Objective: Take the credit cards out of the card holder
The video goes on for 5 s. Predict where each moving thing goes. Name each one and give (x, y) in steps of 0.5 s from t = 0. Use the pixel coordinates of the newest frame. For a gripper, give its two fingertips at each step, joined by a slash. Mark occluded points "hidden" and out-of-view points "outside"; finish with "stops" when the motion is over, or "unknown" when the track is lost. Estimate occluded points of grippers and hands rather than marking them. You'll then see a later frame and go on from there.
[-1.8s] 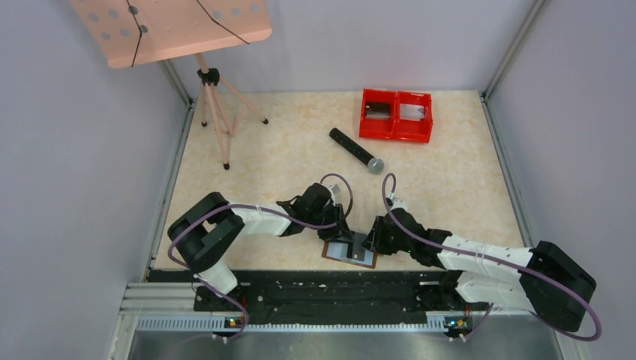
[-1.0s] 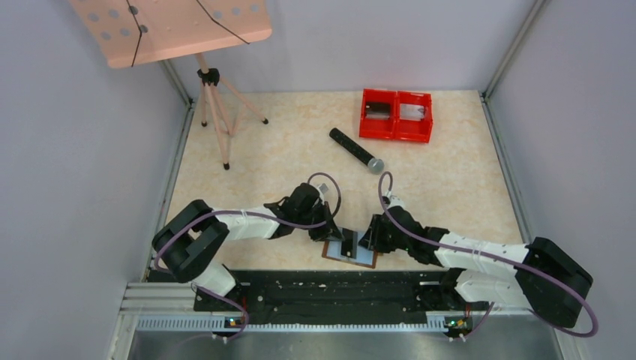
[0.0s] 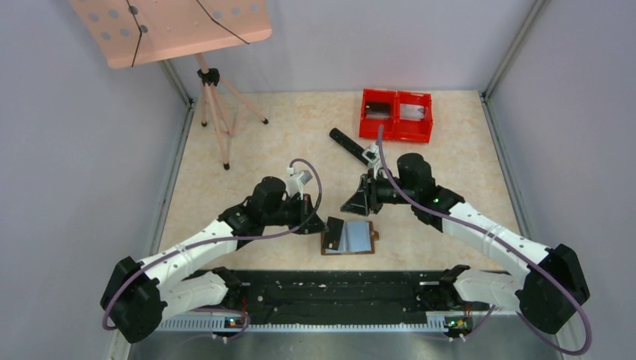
black credit card: (334, 233) (336, 241) (339, 249) (342, 236) (346, 224) (350, 211) (361, 169) (373, 125) (377, 105) stops
robot's left gripper: (328, 229)/(328, 229) (333, 239)/(333, 239) (334, 241)/(334, 241) (335, 241)/(335, 241) (332, 237)/(337, 239) (305, 208)/(327, 213) (257, 190)/(287, 190) (249, 191)/(280, 193) stops
robot's right gripper: (341, 207)/(344, 205) (342, 225)/(344, 222) (343, 234)/(344, 232) (344, 234)/(344, 234) (344, 234)/(344, 234) (357, 203)/(357, 203) (396, 127)/(396, 127) (394, 101)/(394, 101) (384, 96)/(384, 96) stops

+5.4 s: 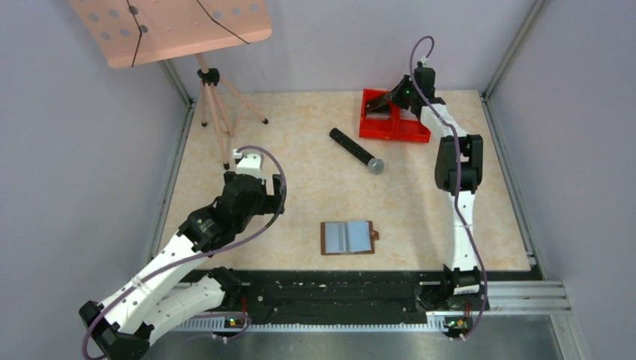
robot's right gripper: (385, 98)/(385, 98) (386, 90)/(387, 91) (388, 92)/(390, 94) (380, 109)/(380, 109) (375, 128)/(375, 128) (373, 123)/(373, 123) (372, 119)/(372, 119) (371, 119)/(371, 119) (369, 123)/(369, 123) (371, 133)/(371, 133) (369, 123)/(369, 123)

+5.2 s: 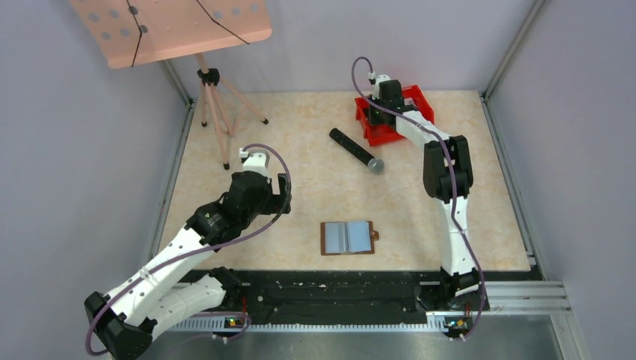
robot's left gripper: (259, 194)/(289, 195) (260, 194)/(289, 195) (260, 195)/(290, 196) (261, 195)/(290, 196) (261, 194)/(290, 195) (261, 195)/(290, 195) (261, 195)/(290, 196) (262, 196)/(290, 196) (262, 196)/(291, 197) (263, 196)/(292, 197) (279, 213)/(305, 214)
robot's right gripper: (368, 120)/(368, 120) (367, 114)/(367, 114) (366, 112)/(366, 112) (368, 108)/(368, 108) (373, 117)/(373, 117) (375, 125)/(375, 125) (373, 131)/(373, 131) (371, 121)/(371, 121) (370, 121)/(370, 121) (373, 125)/(373, 125) (372, 146)/(377, 147)

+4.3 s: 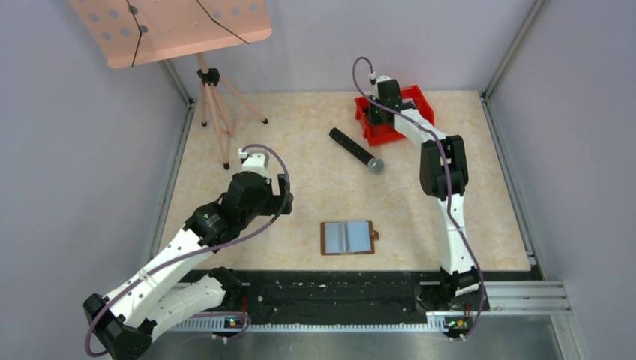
robot's left gripper: (262, 196)/(291, 196) (269, 203)/(297, 204) (287, 224)/(311, 223) (270, 214)/(294, 208) (252, 208)/(278, 202) (254, 213)/(280, 207) (273, 225)/(294, 221) (294, 232)/(310, 228) (307, 234)/(315, 231) (310, 236)/(318, 232) (319, 234)/(325, 232)
robot's right gripper: (370, 121)/(370, 121) (377, 127)/(379, 127) (354, 198)/(367, 199) (334, 232)/(353, 231) (323, 239)/(341, 235) (330, 240)/(343, 236) (333, 239)/(341, 237) (341, 237)/(344, 237) (343, 235)/(346, 235) (346, 231)/(352, 232) (353, 218)/(362, 219)

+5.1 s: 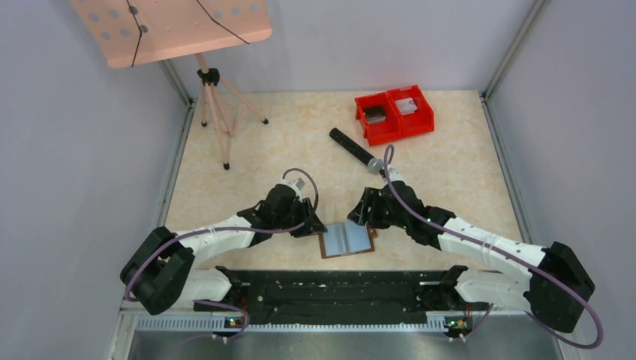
robot's left gripper: (319, 231)/(326, 229) (276, 207)/(286, 203) (265, 215)/(277, 211) (267, 218)/(278, 213) (282, 224)/(292, 220) (292, 230)/(302, 226) (294, 229)/(304, 225) (299, 230)/(309, 226) (309, 228)/(318, 225) (313, 226)/(320, 224) (320, 225)/(321, 225)
robot's right gripper: (349, 216)/(361, 217) (322, 233)/(342, 230) (325, 241)/(345, 235) (329, 239)/(345, 234) (326, 234)/(340, 232) (324, 233)/(336, 232) (322, 234)/(336, 234) stops

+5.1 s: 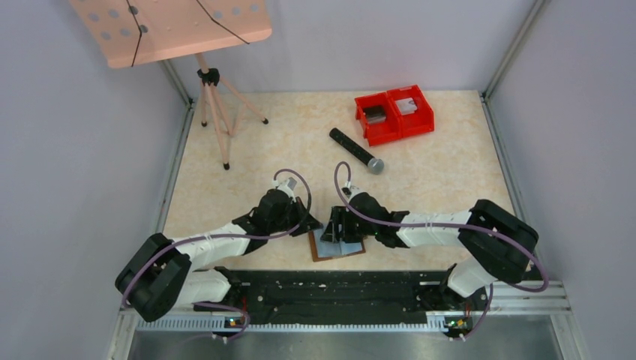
robot's right gripper: (322, 238)/(335, 237) (327, 238)/(342, 237) (326, 240)/(341, 239) (337, 236)/(351, 236) (358, 226)/(371, 225) (328, 228)/(342, 228) (325, 238)/(335, 237) (330, 238)/(338, 238) stops

